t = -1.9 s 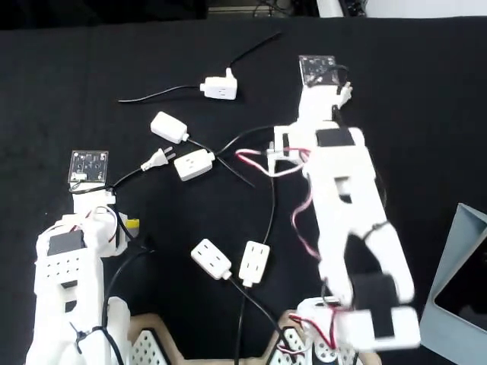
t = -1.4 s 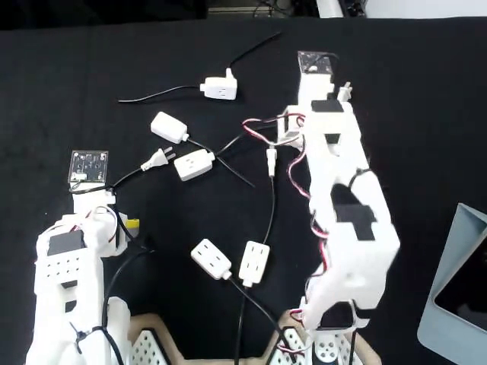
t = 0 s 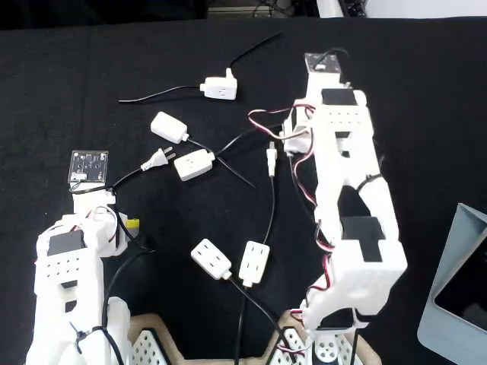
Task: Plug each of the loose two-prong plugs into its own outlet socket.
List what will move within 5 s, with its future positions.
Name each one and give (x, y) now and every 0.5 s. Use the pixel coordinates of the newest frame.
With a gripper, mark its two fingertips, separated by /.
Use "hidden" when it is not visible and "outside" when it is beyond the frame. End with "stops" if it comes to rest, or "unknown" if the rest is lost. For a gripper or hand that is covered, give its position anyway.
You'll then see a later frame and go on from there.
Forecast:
white two-prong plug with black cord: (290, 149) hidden hidden (302, 157) (299, 168) (286, 179) (286, 179) (291, 186) (313, 214) (316, 224) (314, 229)
right gripper: (292, 138)/(309, 140) (293, 137)/(308, 138) (294, 135)/(307, 136) (301, 148)/(312, 151) (300, 155)/(316, 161) (294, 157)/(319, 157) (291, 166)/(312, 157) (288, 186)/(301, 179) (314, 215)/(324, 206) (318, 226)/(326, 215) (316, 233)/(322, 220)

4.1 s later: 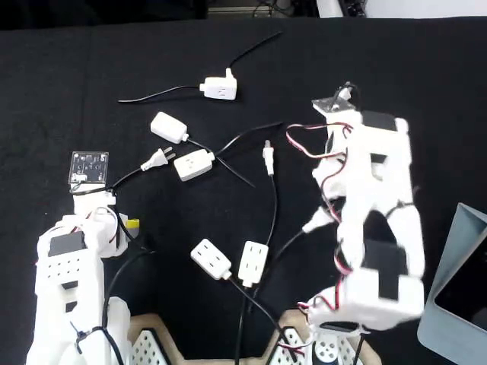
white two-prong plug with black cord: (318, 220) (316, 225) (314, 230) (312, 235) (314, 242) (345, 210) (335, 181) (322, 199) (312, 214) (313, 218) (315, 220)
right gripper: (320, 221)/(329, 211) (318, 228)/(325, 216) (316, 234)/(322, 221) (314, 240)/(318, 226) (314, 248)/(317, 234) (342, 217)/(352, 204) (332, 188)/(345, 182) (317, 201)/(330, 195) (305, 212)/(318, 206) (306, 213)/(320, 207) (308, 216)/(322, 211)

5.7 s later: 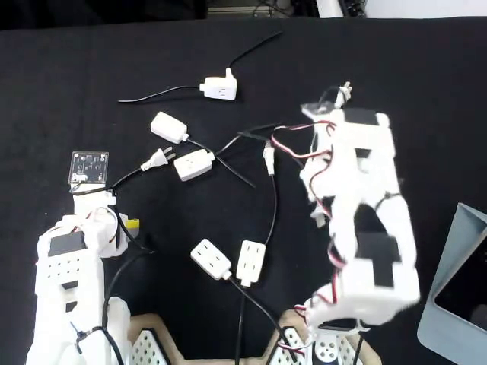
white two-prong plug with black cord: (319, 215) hidden (212, 195) (214, 202) (236, 198) (280, 180) (303, 174) (322, 170) (326, 170) stops
white outlet socket with black cord: (250, 262) (250, 262) (250, 262) (250, 262) (250, 262) (250, 262) (250, 262) (250, 262) (251, 263) (265, 251) (280, 237)
white two-prong plug with black cord: (269, 157) (269, 157) (269, 157) (269, 157) (269, 157) (269, 157) (269, 157) (269, 157) (269, 157) (269, 149) (269, 141)
left gripper: (107, 224)/(137, 224) (99, 205)/(135, 202) (128, 173)/(172, 178) (153, 170)/(198, 179) (159, 182)/(203, 193) (156, 216)/(194, 233) (181, 238)/(195, 272) (196, 243)/(195, 283) (210, 244)/(206, 280) (218, 243)/(213, 271) (200, 226)/(204, 249)
right gripper: (313, 210)/(325, 205) (293, 186)/(307, 180) (225, 203)/(237, 195) (212, 209)/(223, 201) (234, 204)/(246, 196) (280, 186)/(293, 182) (302, 179)/(315, 179) (319, 174)/(333, 176) (323, 173)/(337, 176) stops

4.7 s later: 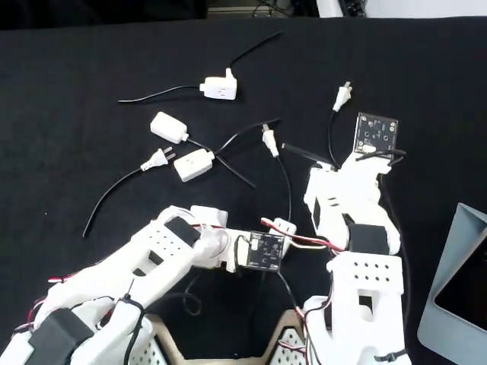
white two-prong plug with black cord: (326, 170) (326, 170) (326, 170) (284, 179) (210, 195) (194, 202) (188, 206) (187, 206) hidden (240, 94) (227, 98)
white outlet socket with black cord: (221, 255) hidden (196, 212) (195, 211) (195, 211) (195, 211) (196, 213) hidden hidden hidden (229, 109)
left gripper: (219, 242)/(214, 266) (187, 216)/(198, 237) (182, 208)/(202, 233) (139, 198)/(172, 209) (99, 221)/(134, 221) (93, 221)/(126, 217) (93, 223)/(126, 219) stops
right gripper: (323, 173)/(337, 176) (323, 173)/(337, 176) (323, 173)/(337, 176) (283, 185)/(297, 182) (208, 202)/(221, 195) (193, 209)/(204, 202) (188, 213)/(199, 205) (186, 210)/(198, 201) (193, 185)/(204, 177) (226, 126)/(238, 120) (229, 103)/(250, 95)

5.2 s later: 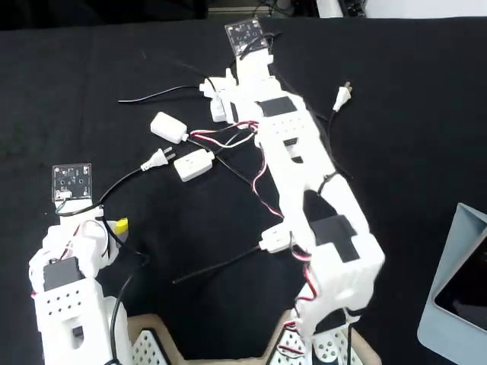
white two-prong plug with black cord: (157, 159) (157, 159) hidden hidden hidden hidden hidden hidden (222, 224) (224, 224) (220, 208)
left gripper: (94, 224)/(127, 221) (94, 224)/(127, 221) (90, 225)/(124, 221) (87, 226)/(120, 221) (84, 226)/(118, 220) (84, 226)/(118, 220) (84, 225)/(117, 219) (84, 225)/(117, 219) (84, 225)/(117, 219) (84, 225)/(117, 219) (77, 217)/(115, 209)
right gripper: (224, 106)/(253, 97) (199, 141)/(225, 126) (180, 151)/(201, 137) (162, 161)/(176, 148) (152, 164)/(162, 152) (154, 157)/(164, 147) (157, 150)/(167, 141) (184, 160)/(194, 152) (208, 200)/(218, 192) (214, 220)/(224, 212) (212, 207)/(223, 200)

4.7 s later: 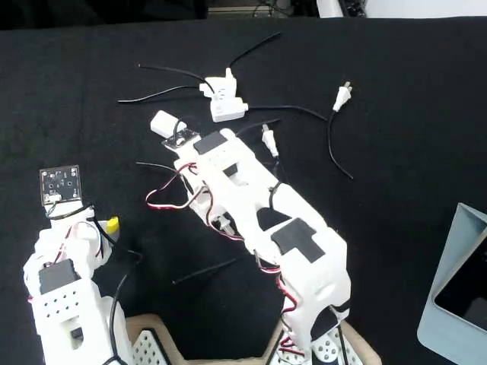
white two-prong plug with black cord: (224, 224) (217, 198) (210, 172) (196, 190) (196, 201) (208, 198) (229, 187) (249, 175) (255, 172) stops
white outlet socket with black cord: (194, 164) (194, 164) (194, 164) (194, 164) (194, 164) (194, 164) (194, 164) (194, 164) (194, 183) (193, 206) (193, 225)
left gripper: (84, 225)/(117, 219) (73, 211)/(113, 202) (63, 197)/(108, 184) (90, 176)/(140, 168) (127, 177)/(176, 179) (151, 172)/(193, 183) (166, 165)/(198, 180) (182, 157)/(204, 178) (184, 175)/(203, 196) (182, 199)/(201, 220) (180, 218)/(199, 239)
right gripper: (215, 220)/(225, 212) (210, 199)/(221, 192) (206, 179)/(218, 171) (194, 198)/(205, 190) (193, 209)/(204, 200) (205, 206)/(217, 198) (226, 194)/(238, 188) (246, 182)/(259, 177) (252, 179)/(265, 174) stops

